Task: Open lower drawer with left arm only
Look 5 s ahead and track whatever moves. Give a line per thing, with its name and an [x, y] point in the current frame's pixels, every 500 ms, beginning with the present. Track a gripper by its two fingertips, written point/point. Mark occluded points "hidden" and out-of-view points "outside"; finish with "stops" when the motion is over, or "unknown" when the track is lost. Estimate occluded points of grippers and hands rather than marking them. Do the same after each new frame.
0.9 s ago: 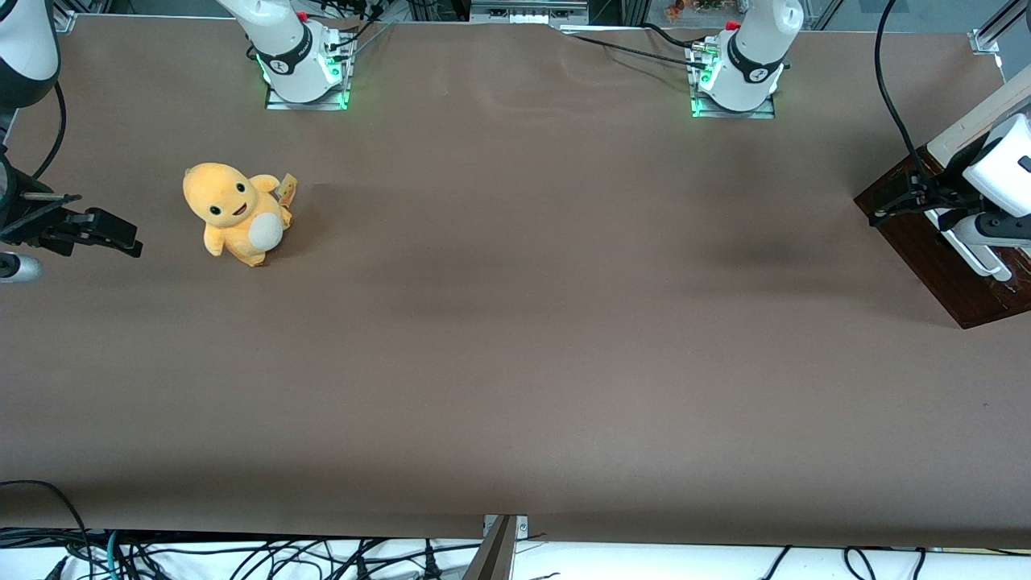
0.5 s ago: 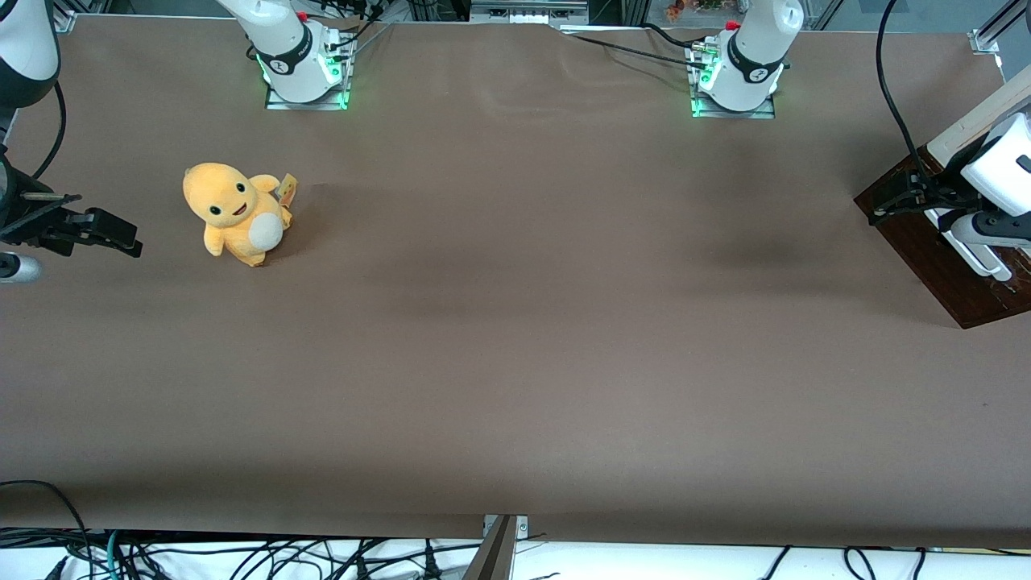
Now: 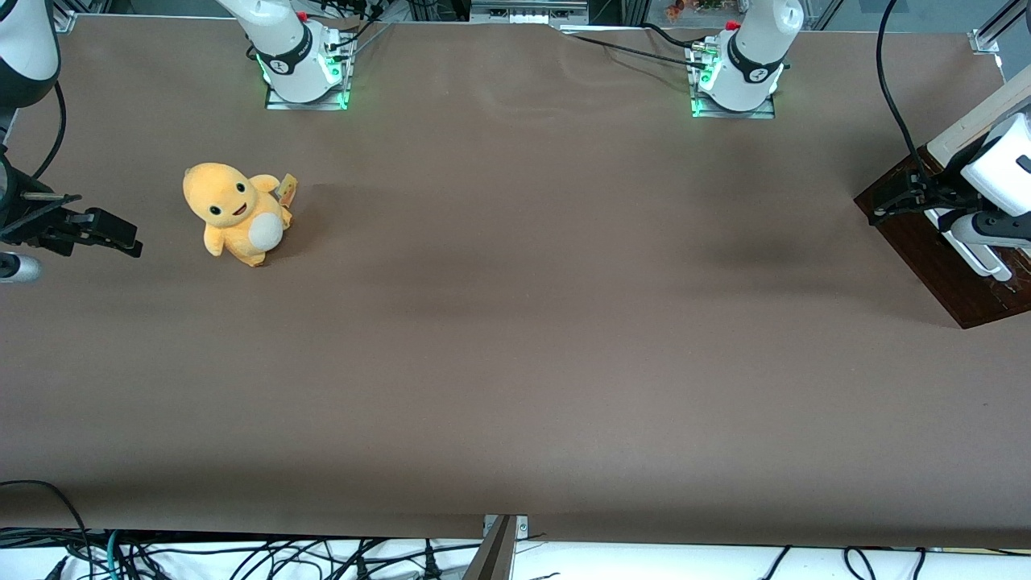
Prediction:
gripper: [871, 219]/[937, 224] [871, 219]/[937, 224] [871, 219]/[937, 224] [871, 219]/[936, 224] [870, 225]/[931, 226] [879, 225]/[940, 225] [905, 229]/[964, 226] [911, 233]/[967, 229] [930, 233]/[963, 232] [948, 232]/[964, 231] [939, 236]/[955, 235]

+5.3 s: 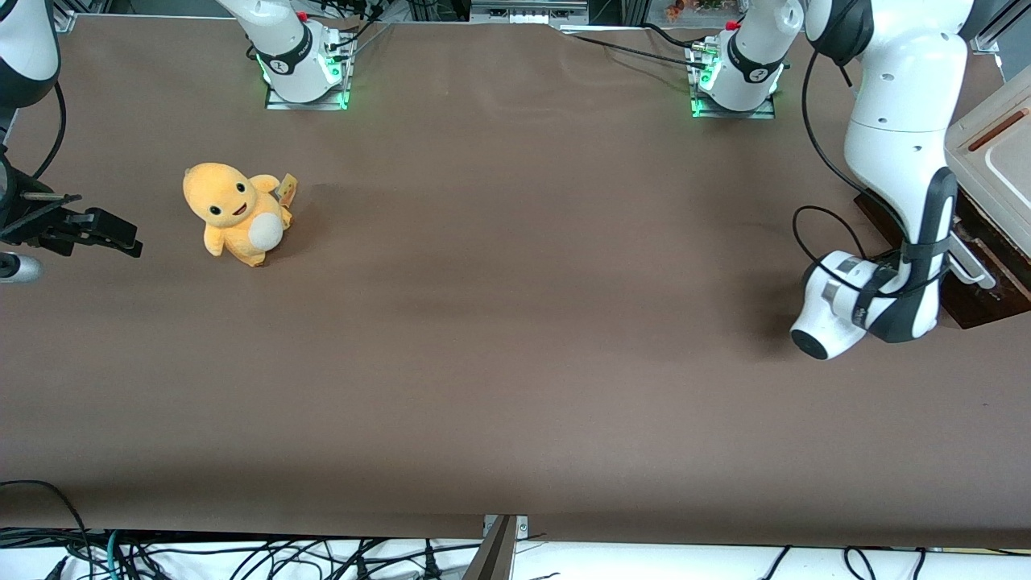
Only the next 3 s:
gripper: [931, 240]/[946, 239] [916, 248]/[931, 247] [873, 263]/[910, 262] [824, 282]/[877, 269] [829, 299]/[878, 278] [881, 299]/[933, 285] [873, 250]/[934, 250]

